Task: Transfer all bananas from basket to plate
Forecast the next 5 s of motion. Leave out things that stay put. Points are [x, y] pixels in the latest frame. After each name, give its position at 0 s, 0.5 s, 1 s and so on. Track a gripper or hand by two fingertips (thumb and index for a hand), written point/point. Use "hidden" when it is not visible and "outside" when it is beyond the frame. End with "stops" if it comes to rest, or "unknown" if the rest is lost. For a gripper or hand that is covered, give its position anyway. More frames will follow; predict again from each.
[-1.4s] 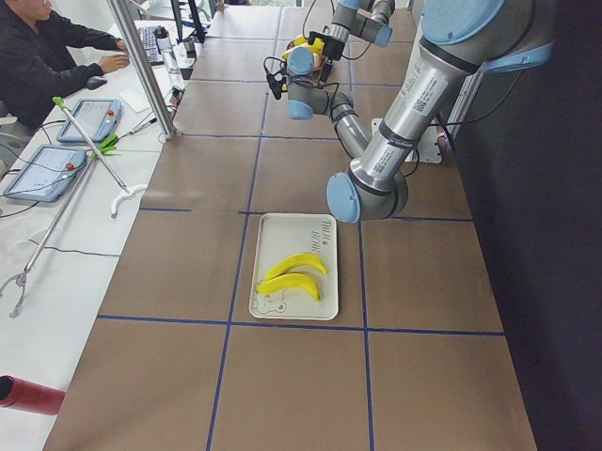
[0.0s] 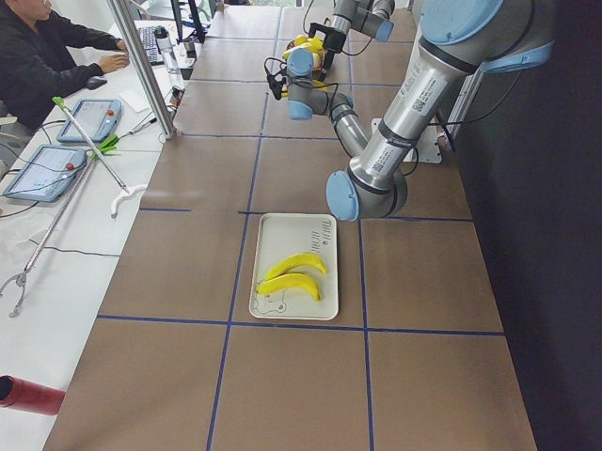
yellow banana: [303, 87] [295, 134] [288, 181] [280, 227] [284, 239] [289, 245] stops
yellow banana: [301, 51] [301, 51] [301, 51] [301, 51] [301, 51] [301, 51] [301, 51] [301, 51] [301, 51] [301, 51] [300, 39]
human hand on the left: [123, 56]/[130, 60] [123, 56]/[130, 60] [123, 56]/[130, 60] [123, 56]/[130, 60] [123, 56]/[130, 60] [123, 56]/[129, 60] [119, 55]/[126, 57] [116, 54]/[123, 55] [113, 53]/[120, 53] [122, 56]/[129, 60] [123, 56]/[130, 60]
robot's left gripper: [295, 94]/[292, 86] [271, 119]/[268, 112] [256, 179]/[253, 171] [265, 234]/[263, 226] [273, 247]/[270, 235] [278, 245]/[274, 223] [284, 214]/[280, 191] [283, 188]/[278, 166] stops
robot's right gripper: [320, 80]/[318, 82] [317, 66]/[316, 68] [301, 44]/[302, 46] [299, 45]/[299, 44] [298, 47]/[298, 45] [297, 44]/[297, 42] [300, 44]/[299, 38] [304, 47]/[302, 38] [306, 50]/[303, 41] [306, 52]/[304, 44] [306, 45]/[305, 42]

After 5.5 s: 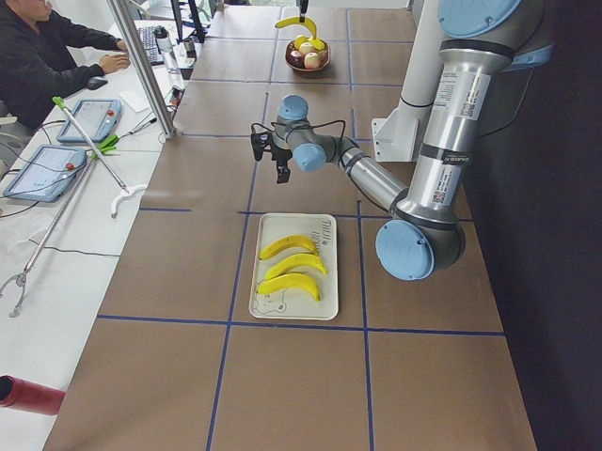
yellow banana: [298, 24] [299, 48] [300, 71] [305, 82] [309, 85] [309, 85] [309, 85] [301, 93] [292, 103] [286, 147] [287, 177]
robot's left gripper: [280, 182]/[275, 161] [279, 163]/[273, 141] [282, 130]/[276, 107] [292, 105]/[287, 82] [297, 97]/[293, 74] [302, 98]/[298, 75] [302, 89]/[301, 82] [300, 89]/[299, 82] [283, 105]/[282, 98] [275, 152]/[272, 145] [283, 198]/[281, 191]
robot's right gripper: [301, 22]/[301, 21] [288, 36]/[289, 35] [300, 69]/[300, 69] [312, 82]/[312, 83] [316, 86]/[315, 87] [317, 86]/[316, 86] [317, 86]/[316, 86] [317, 78]/[316, 81] [319, 71]/[318, 73] [305, 57]/[305, 56] [292, 50]/[293, 46]

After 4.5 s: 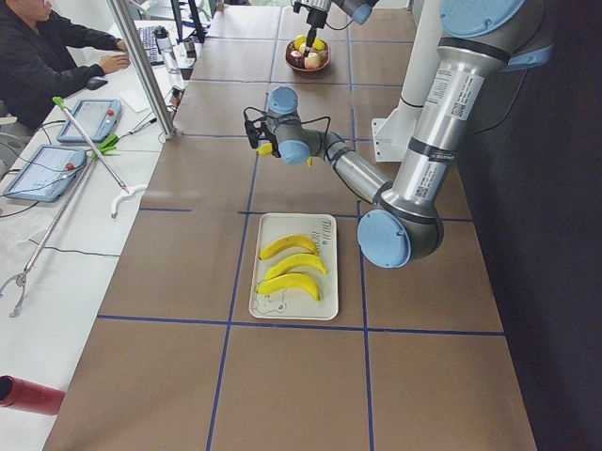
yellow banana: [286, 151] [287, 179] [289, 208] [290, 231] stops
robot's left gripper: [276, 156]/[273, 149] [284, 202]/[282, 195] [283, 223]/[281, 214] [280, 230]/[275, 210] [271, 229]/[271, 208] [251, 253]/[257, 227] [252, 309]/[261, 278] [250, 322]/[260, 288] [254, 332]/[263, 297] stops
robot's right gripper: [304, 56]/[304, 55] [291, 49]/[292, 45] [285, 43]/[286, 39] [280, 38]/[280, 31] [277, 23]/[274, 14] [289, 11]/[287, 5] [294, 0]/outside outside [296, 1]/outside outside outside

